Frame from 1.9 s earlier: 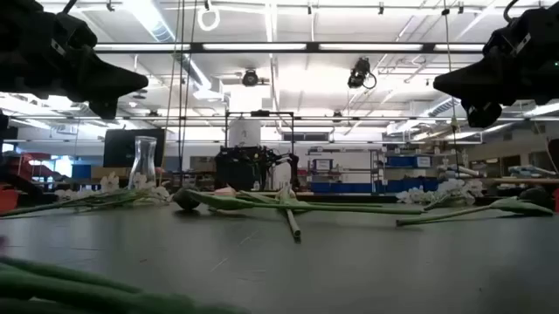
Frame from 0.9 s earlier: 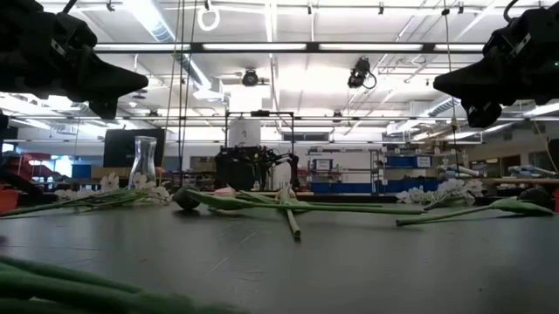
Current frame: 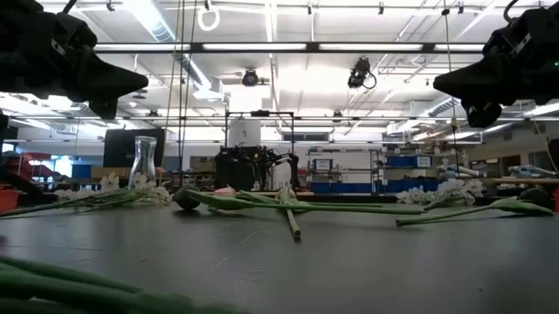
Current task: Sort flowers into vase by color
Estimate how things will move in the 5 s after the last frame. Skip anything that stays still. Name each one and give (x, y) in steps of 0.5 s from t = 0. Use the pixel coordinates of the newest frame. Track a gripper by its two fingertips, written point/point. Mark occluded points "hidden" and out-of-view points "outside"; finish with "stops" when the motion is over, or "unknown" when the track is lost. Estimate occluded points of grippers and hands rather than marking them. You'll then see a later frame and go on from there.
dark tulip with green stem: (494, 207) (494, 207) (494, 207) (494, 207) (494, 207) (494, 207) (494, 207) (494, 207) (491, 207) (467, 203) (421, 181)
robot's left gripper: (146, 84)/(145, 82) (146, 79)/(145, 77) (147, 56)/(146, 55) (150, 61)/(149, 58) (151, 67)/(151, 64) (163, 62)/(163, 60) (162, 69)/(163, 67) (159, 76)/(159, 74) (158, 79)/(159, 73) (157, 81)/(158, 75) (161, 75)/(162, 67)
robot's right gripper: (436, 82)/(434, 86) (436, 82)/(434, 86) (436, 71)/(434, 74) (435, 61)/(434, 66) (419, 70)/(420, 75) (385, 74)/(389, 86) (441, 135)/(462, 142) (504, 173)/(534, 173) (494, 207)/(531, 208) (489, 219)/(506, 221) (416, 176)/(417, 177)

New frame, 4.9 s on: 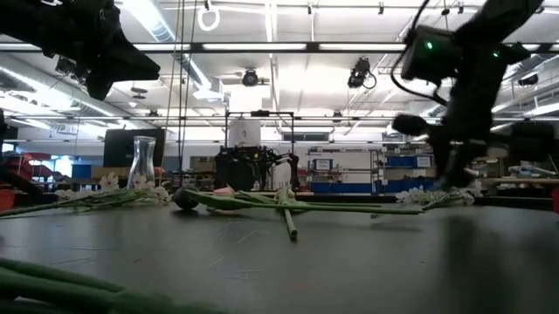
dark tulip with green stem: (434, 194) (371, 132) (308, 76) (252, 50) (204, 31) (188, 40) (182, 44) (181, 43) (181, 41) (169, 28) (157, 15)
robot's left gripper: (159, 77)/(160, 70) (175, 59)/(178, 45) (187, 37)/(191, 13) (186, 17)/outside (187, 29)/(192, 8) (189, 34)/(195, 16) (192, 20)/(196, 6) (197, 18)/(199, 11) (197, 13)/(197, 13) (193, 10)/(193, 9) outside
robot's right gripper: (437, 189)/(441, 190) (355, 127)/(357, 128) (307, 59)/(308, 60) (242, 8)/(243, 10) outside outside outside outside outside/(200, 0) outside outside

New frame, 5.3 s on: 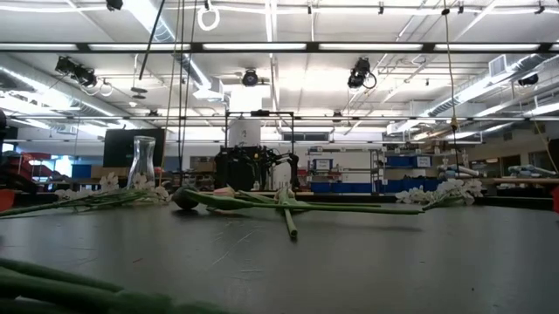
dark tulip with green stem: (157, 15) (161, 26) (164, 34) (164, 49) (154, 51) (154, 65) (155, 89) (157, 109) (158, 121) stops
robot's left gripper: outside (182, 5)/(182, 5) (179, 16)/(179, 16) (176, 33)/(177, 33) (162, 41)/(163, 41) (162, 55)/(163, 55) (165, 75)/(166, 75) (163, 101)/(165, 101) (156, 110)/(169, 108) (145, 99)/(162, 97) (134, 82)/(150, 74)

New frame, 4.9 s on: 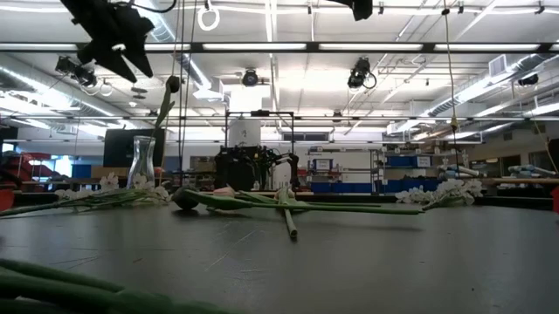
robot's left gripper: (136, 81)/(151, 76) (143, 81)/(156, 65) (184, 85)/(198, 64) (197, 87)/(217, 63) (222, 92)/(243, 68) (222, 84)/(234, 54) (215, 78)/(220, 43) (204, 77)/(207, 41) (191, 81)/(193, 43) (195, 82)/(198, 46) (195, 81)/(198, 45)
robot's right gripper: outside outside outside outside (366, 0)/(373, 21) (439, 37)/(465, 47) outside outside outside outside (458, 125)/(462, 127)

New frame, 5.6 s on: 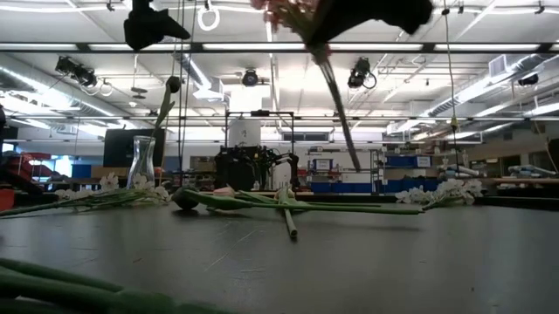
red flower bunch: (316, 48) (266, 33) (239, 18) (233, 10) (237, 6) (238, 5) (214, 5) (197, 5) (183, 6) (170, 7) (158, 14)
robot's left gripper: (188, 37)/outside (181, 32)/outside (192, 25)/outside (224, 11)/outside (248, 9)/outside (248, 4)/(248, 3) outside outside outside (176, 4)/(176, 4) (153, 19)/(153, 19)
robot's right gripper: (312, 47)/(314, 48) (262, 31)/(263, 32) (235, 8)/(236, 9) outside outside outside outside outside outside outside outside

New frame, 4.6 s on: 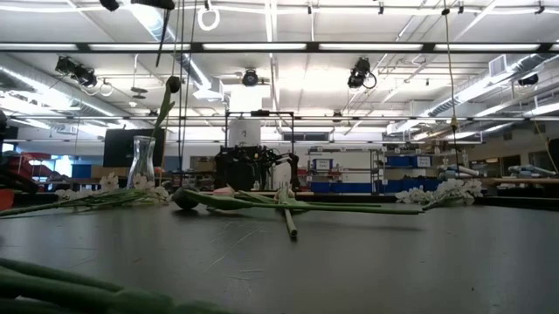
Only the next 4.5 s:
red flower bunch: (167, 7) (156, 16) (145, 24) (144, 37) (145, 50) (146, 62) (146, 81) (149, 103) (153, 105) (154, 105)
robot's left gripper: (174, 8)/(174, 8) (148, 27)/(148, 27) (150, 47)/(150, 47) (146, 68)/(146, 68) (152, 83)/(152, 83) (150, 94)/(151, 94) (143, 114)/(154, 112) (141, 118)/(159, 112) (130, 120)/(149, 114) (124, 91)/(142, 85)

